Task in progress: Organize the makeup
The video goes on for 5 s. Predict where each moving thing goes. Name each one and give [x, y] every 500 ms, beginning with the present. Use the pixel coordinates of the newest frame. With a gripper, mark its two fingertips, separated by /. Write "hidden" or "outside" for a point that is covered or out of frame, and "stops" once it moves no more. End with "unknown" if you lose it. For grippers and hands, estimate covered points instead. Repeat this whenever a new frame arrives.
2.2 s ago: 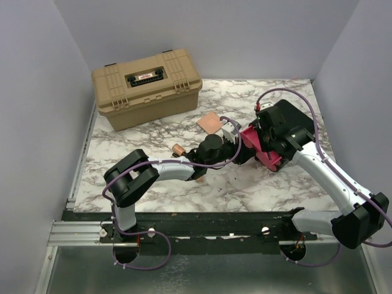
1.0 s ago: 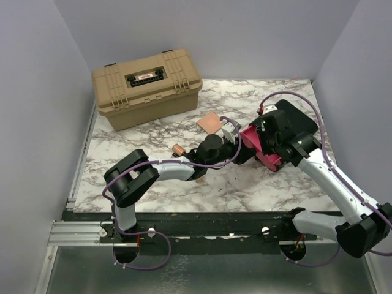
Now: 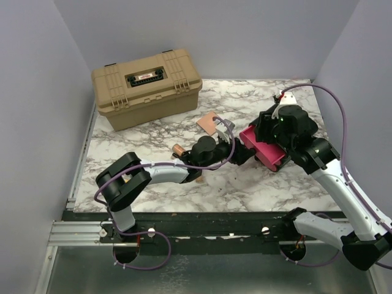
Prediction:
slim pink makeup brush: hidden hidden [219, 149] [219, 149] [219, 149] [219, 149] [219, 149] [219, 149] [219, 149] [219, 148] [218, 141]
robot's left gripper: [246, 146]/[254, 152] [226, 142]/[234, 146] [177, 140]/[188, 136] [166, 145]/[178, 139] [172, 150]/[183, 148] [176, 155]/[187, 155] [179, 158]/[188, 160] [175, 152]/[186, 154] [161, 145]/[173, 144] [160, 143]/[172, 140] [169, 139]/[180, 139]
robot's right gripper: [256, 128]/[270, 128] [242, 128]/[253, 127] [211, 138]/[219, 135] [207, 146]/[216, 143] [211, 148]/[219, 146] [212, 145]/[219, 143] [216, 142]/[223, 140] [213, 144]/[219, 143] [215, 146]/[217, 146] [218, 146]/[219, 146] [216, 135]/[218, 135]

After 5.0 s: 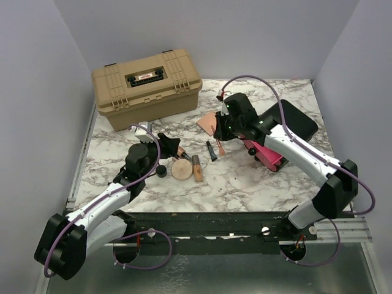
slim pink makeup brush: [218, 141] [242, 129] hidden hidden hidden hidden hidden [262, 149] [262, 149] hidden hidden
robot's left gripper: [169, 139]/[180, 139] [204, 141]/[214, 146] [234, 148]/[243, 153] [244, 150]/[252, 155] [245, 150]/[253, 154] [245, 149]/[253, 153] [246, 149]/[253, 154] [246, 149]/[253, 154] [240, 146]/[248, 151] [192, 139]/[203, 138] [152, 142]/[163, 136]
robot's right gripper: [216, 135]/[217, 135] [242, 123]/[244, 123] [259, 125]/[261, 125] [268, 128]/[269, 128] [266, 134]/[268, 134] [263, 138]/[265, 138] [262, 138]/[266, 137] [260, 135]/[272, 133] [251, 131]/[265, 129] [239, 130]/[250, 128] [204, 149]/[211, 145]

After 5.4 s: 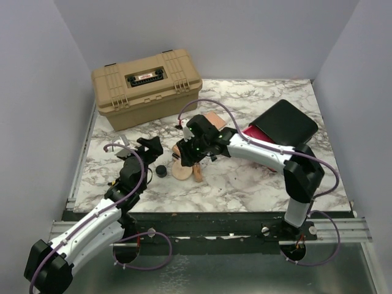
round beige powder puff: [182, 170] [182, 170] [182, 170] [182, 170] [180, 170] [180, 168] [184, 155] [205, 140] [216, 130] [214, 129] [210, 130]
small peach foundation bottle: [182, 152] [182, 152] [182, 152] [182, 152] [181, 153] [180, 154] [178, 155] stops
robot's left gripper: [144, 145]/[157, 136] [142, 146]/[154, 137] [142, 146]/[154, 137] [142, 147]/[155, 138] [143, 148]/[156, 139] [143, 148]/[156, 139] [146, 146]/[161, 138] [169, 138]/[185, 137] [188, 130]/[196, 134] [201, 133]/[203, 136] [207, 136]/[207, 136]
robot's right gripper: [182, 165]/[188, 160] [189, 167]/[196, 162] [187, 164]/[193, 160] [185, 166]/[191, 163] [186, 165]/[187, 164] [186, 163]/[186, 163] [192, 149]/[192, 149] [217, 136]/[217, 136] [231, 125]/[231, 125] [226, 126]/[226, 126] [222, 128]/[222, 128]

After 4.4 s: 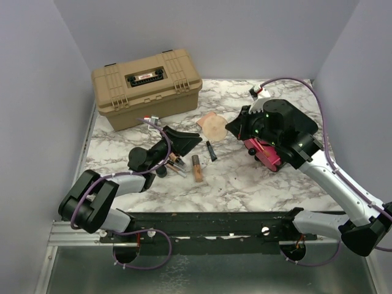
round beige powder puff: [215, 128] [211, 130] [209, 130] [210, 133] [218, 132] [230, 132] [253, 132] [264, 141] hidden hidden hidden
robot's left gripper: [199, 134]/[202, 137] [207, 136]/[208, 137] [206, 136]/[207, 136] [207, 139]/[207, 139] [206, 137]/[207, 141] [203, 132]/[211, 137] [227, 142]/[237, 148] [242, 152]/[252, 158] [246, 151]/[255, 156] [250, 151]/[256, 153] [251, 151]/[255, 153]
robot's right gripper: [227, 125]/[227, 125] [222, 128]/[222, 128] [219, 129]/[226, 127] [216, 131]/[222, 128] [219, 132]/[219, 132] [241, 126]/[241, 126] [262, 128]/[262, 128] [270, 136]/[270, 136] [269, 137]/[271, 136] [264, 138]/[271, 135] [258, 139]/[268, 134]

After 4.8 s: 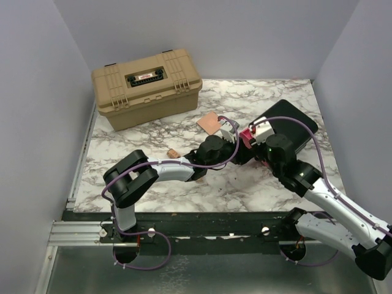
robot's right gripper: [259, 142]/[269, 137] [254, 140]/[260, 137] [252, 142]/[257, 139] [261, 142]/[266, 141] [258, 144]/[263, 142] [257, 144]/[262, 142] [261, 141]/[267, 140] stops

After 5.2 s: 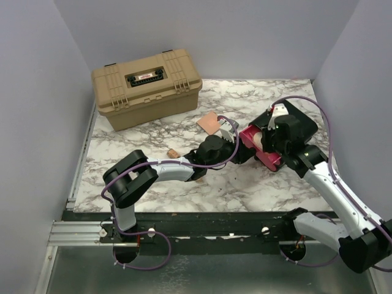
black makeup organizer: [283, 134] [283, 134] [283, 134] [283, 134] [283, 134] [280, 138] [277, 143] [277, 145] stops
robot's left gripper: [251, 151]/[255, 152] [251, 151]/[255, 152] [251, 151]/[255, 153] [251, 151]/[255, 153] [251, 151]/[255, 153] [251, 151]/[255, 153] [252, 152]/[255, 154] [255, 155]/[259, 157] [254, 153]/[260, 156] stops
robot's right gripper: [263, 139]/[268, 138] [270, 122]/[284, 122] [292, 104]/[309, 110] [294, 104]/[309, 113] [286, 100]/[300, 109] [280, 106]/[294, 112] [278, 114]/[291, 120] [278, 116]/[292, 121] [282, 106]/[300, 113] [267, 119]/[280, 123] [261, 130]/[273, 133]

